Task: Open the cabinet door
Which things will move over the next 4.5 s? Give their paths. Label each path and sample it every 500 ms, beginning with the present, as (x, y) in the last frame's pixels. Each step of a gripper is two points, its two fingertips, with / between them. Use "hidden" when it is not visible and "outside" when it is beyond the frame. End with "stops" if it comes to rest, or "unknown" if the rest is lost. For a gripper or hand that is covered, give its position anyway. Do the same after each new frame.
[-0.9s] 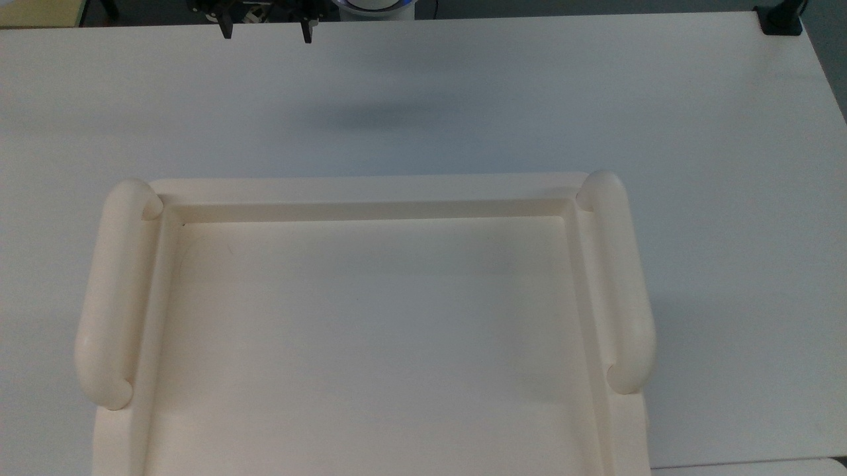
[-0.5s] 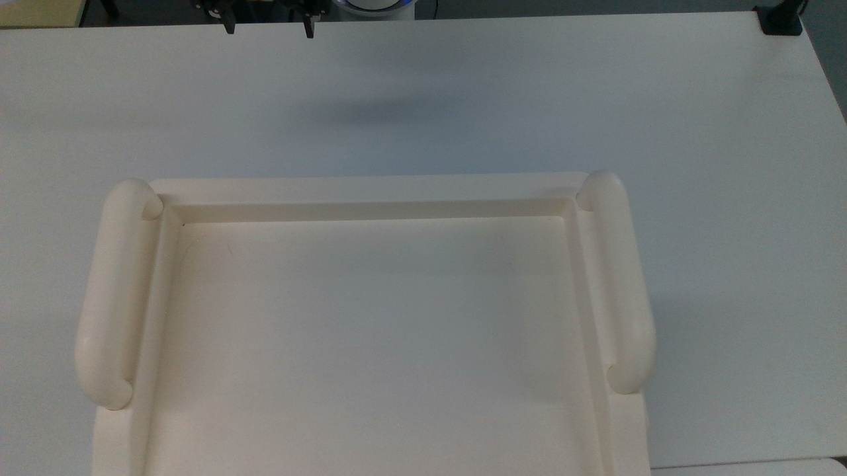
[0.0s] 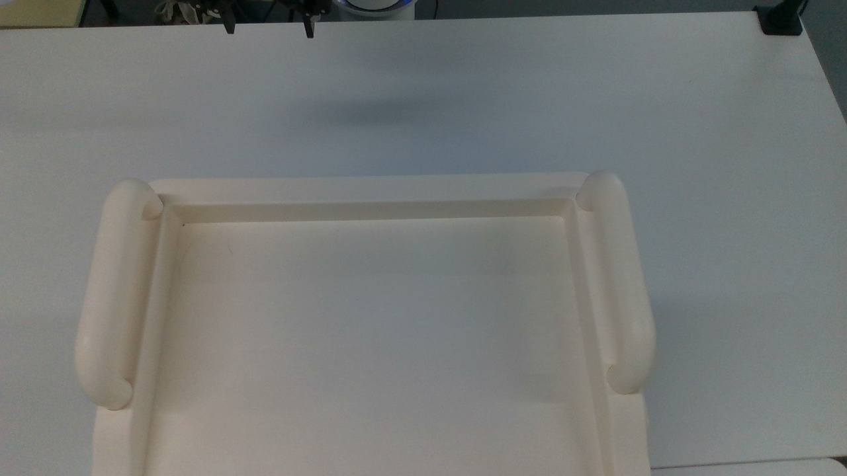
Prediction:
gripper: (238, 33)/(310, 38) (240, 33)/(311, 38) (282, 56)/(358, 53) (361, 140)/(446, 130) (436, 209)/(525, 201) (468, 222)/(556, 217) (480, 229)/(531, 228) (497, 231)/(511, 231) (480, 175)/(493, 174) (322, 66)/(379, 61)

